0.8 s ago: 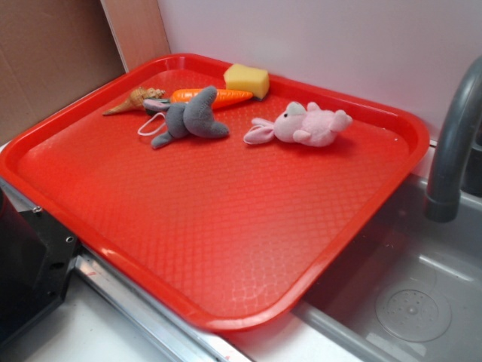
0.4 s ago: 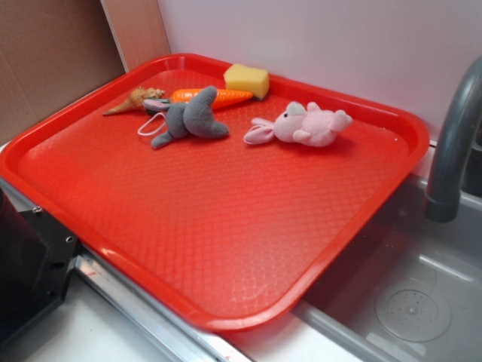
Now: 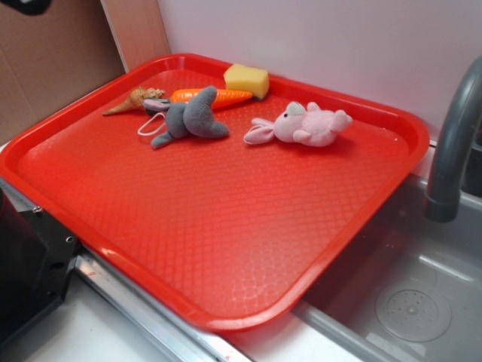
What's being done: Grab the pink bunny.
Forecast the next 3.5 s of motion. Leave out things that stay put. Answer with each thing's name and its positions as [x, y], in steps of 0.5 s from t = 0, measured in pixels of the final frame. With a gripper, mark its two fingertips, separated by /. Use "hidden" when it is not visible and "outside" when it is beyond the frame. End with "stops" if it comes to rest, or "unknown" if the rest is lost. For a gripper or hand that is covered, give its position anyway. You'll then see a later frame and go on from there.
pink plush bunny: [301, 125] [301, 125] [301, 125] [301, 125] [306, 124] [277, 102] [226, 73] [144, 32]
black robot gripper: [36, 11]/[23, 2] [145, 48]/[133, 26] [253, 84]/[242, 50] [311, 123]/[303, 82] [319, 168]/[319, 125] [297, 140]/[295, 103] [263, 102]/[255, 71] [212, 50]/[193, 24]

